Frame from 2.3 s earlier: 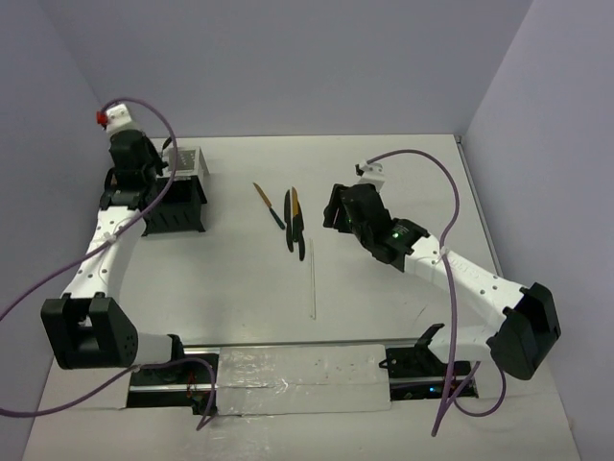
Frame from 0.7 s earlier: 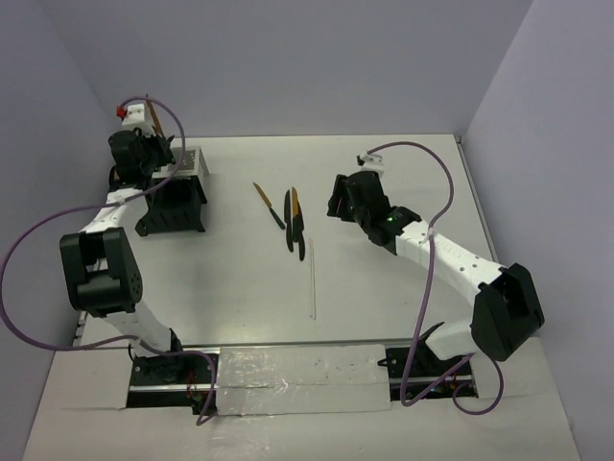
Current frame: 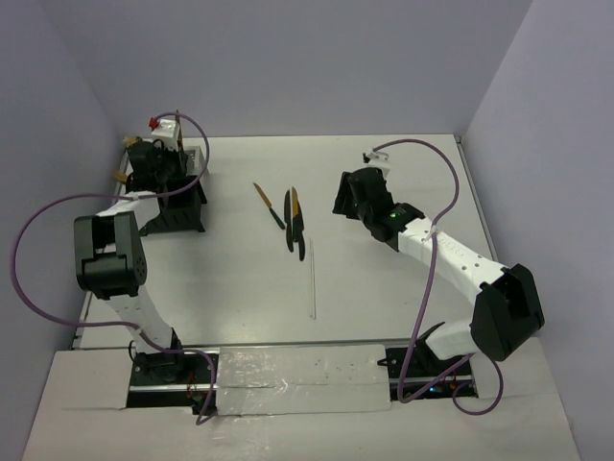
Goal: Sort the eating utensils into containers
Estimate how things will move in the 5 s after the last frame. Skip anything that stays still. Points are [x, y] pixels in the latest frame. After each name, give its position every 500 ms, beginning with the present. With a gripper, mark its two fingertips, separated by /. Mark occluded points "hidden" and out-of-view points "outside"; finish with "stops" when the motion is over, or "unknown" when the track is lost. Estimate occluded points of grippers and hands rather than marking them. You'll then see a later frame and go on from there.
gold knife: [179, 139] [192, 153] stops
gold knife with dark handle: [270, 206] [270, 206] [270, 206] [270, 206] [269, 206] [262, 209] [236, 177] [191, 104] [186, 124] [187, 137] [178, 149]
robot's left gripper: [182, 154]/[187, 155] [176, 150]/[193, 153] [229, 152]/[243, 156] [258, 203]/[273, 203] [260, 210]/[275, 209] [260, 214]/[262, 214] [246, 185]/[246, 185] [177, 119]/[177, 119] [184, 129]/[184, 129] [183, 145]/[190, 147] [175, 130]/[190, 132]
robot's right gripper: [338, 200]/[358, 203] [333, 211]/[353, 214] [322, 243]/[339, 243] [330, 244]/[348, 246] [338, 249]/[356, 252] [340, 246]/[357, 250] [340, 244]/[358, 248] [341, 243]/[358, 246] stops

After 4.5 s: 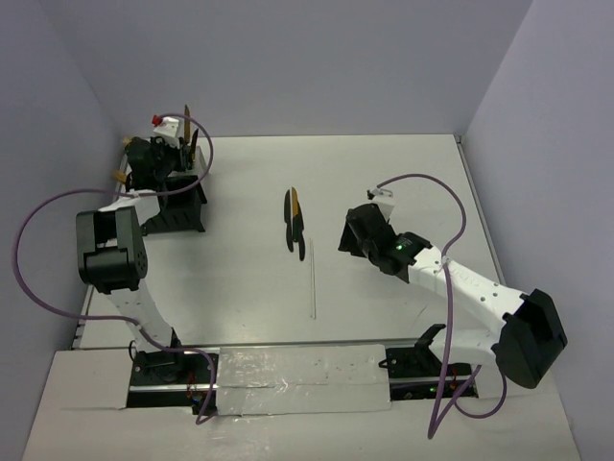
gold knife with dark handle: [187, 136] [178, 148] stops
black knife: [289, 221] [289, 221] [289, 221] [289, 221] [289, 221] [288, 219] [273, 215] [271, 214] [265, 205] [253, 162] [224, 131]
robot's left gripper: [184, 144]/[189, 146] [175, 134]/[190, 137] [270, 182]/[284, 187] [276, 225]/[288, 228] [281, 221]/[292, 223] [283, 220]/[290, 223] [265, 217]/[271, 219] [269, 218]/[269, 218] [262, 216]/[262, 216] [262, 178]/[262, 178] [180, 118]/[180, 118]
robot's right gripper: [343, 239]/[361, 242] [342, 239]/[361, 242] [340, 241]/[358, 243] [344, 242]/[362, 245] [350, 247]/[368, 250] [352, 246]/[370, 250] [354, 247]/[372, 250] [354, 245]/[372, 248] [355, 245]/[374, 248] [356, 240]/[374, 243] [352, 233]/[371, 236]

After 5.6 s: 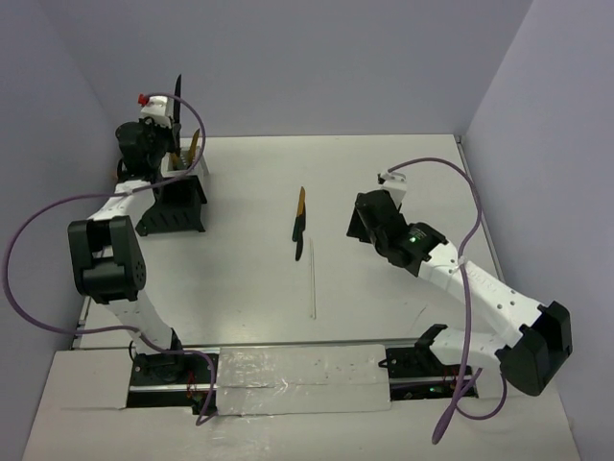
black knife: [178, 115] [182, 131] [186, 148] stops
gold knife with dark handle: [299, 213] [299, 213] [299, 213] [299, 213] [299, 213] [299, 214] [293, 213] [274, 191] [224, 149] [187, 118] [186, 130]
robot's left gripper: [178, 124]/[178, 124] [186, 144]/[186, 144] [177, 145]/[196, 148] [248, 149]/[264, 154] [291, 211]/[303, 215] [292, 216]/[301, 220] [292, 219]/[292, 219] [271, 187]/[271, 187] [189, 116]/[189, 116] [185, 123]/[185, 123] [185, 143]/[187, 143]
robot's right gripper: [353, 222]/[372, 225] [361, 222]/[380, 227] [359, 221]/[378, 226] [349, 228]/[368, 232] [354, 236]/[373, 239] [359, 238]/[378, 242] [360, 238]/[379, 242] [359, 238]/[378, 241] [355, 233]/[374, 236] stops

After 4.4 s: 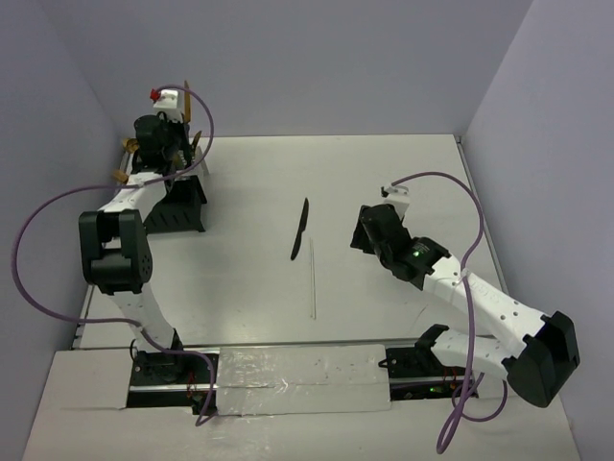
gold knife with dark handle: [187, 116] [186, 128] [186, 141] [185, 151] stops
white chopstick: [311, 279] [311, 279] [311, 279] [311, 279] [311, 279] [311, 279] [311, 279] [310, 279] [306, 279] [294, 276] [292, 276]
robot's left gripper: [187, 125]/[187, 125] [185, 142]/[185, 142] [178, 147]/[193, 149] [203, 135]/[219, 139] [284, 233]/[297, 243] [302, 269]/[314, 279] [302, 266]/[314, 275] [303, 264]/[312, 272] [299, 268]/[306, 275] [289, 264]/[296, 271] [289, 268]/[299, 277]
robot's right gripper: [356, 232]/[375, 235] [358, 231]/[377, 235] [355, 231]/[374, 234] [341, 232]/[360, 234] [340, 235]/[358, 238] [355, 243]/[372, 249] [360, 246]/[377, 252] [362, 245]/[379, 251] stops

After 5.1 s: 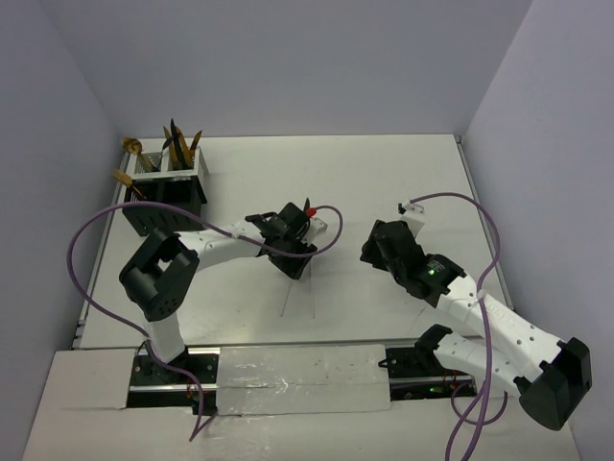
white chopstick: [292, 277] [292, 277] [283, 277] [255, 240] [214, 179] [185, 154] [183, 153] [187, 184] stops
robot's left gripper: [288, 269]/[299, 278] [290, 272]/[295, 277] [287, 273]/[287, 273] [285, 241]/[285, 241] [208, 154]/[208, 154] [184, 148]/[184, 148] [185, 160]/[185, 160] [188, 179]/[190, 180] [174, 126]/[199, 138] [279, 214]/[297, 229] [288, 227]/[307, 237]

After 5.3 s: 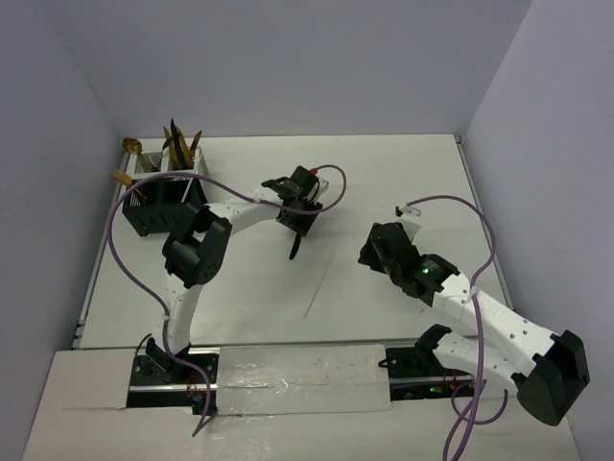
black knife: [301, 229] [299, 229] [287, 222] [275, 194] [230, 120] [206, 108] [196, 117] [186, 126] [185, 141] [183, 149] [181, 149]
robot's left gripper: [292, 227]/[305, 235] [297, 230]/[298, 231] [289, 225]/[289, 225] [286, 213]/[286, 213] [245, 132]/[245, 132] [177, 110]/[177, 110] [174, 117]/[174, 117] [186, 135]/[186, 135] [180, 144]/[194, 147] [168, 113]/[188, 117] [287, 178]/[300, 189]
robot's right gripper: [363, 250]/[380, 256] [363, 251]/[381, 257] [365, 249]/[383, 254] [366, 248]/[384, 253] [365, 247]/[383, 252] [361, 233]/[379, 238] [365, 234]/[384, 239] [367, 235]/[386, 242] [365, 233]/[384, 239] [360, 231]/[379, 236] [360, 226]/[379, 232]

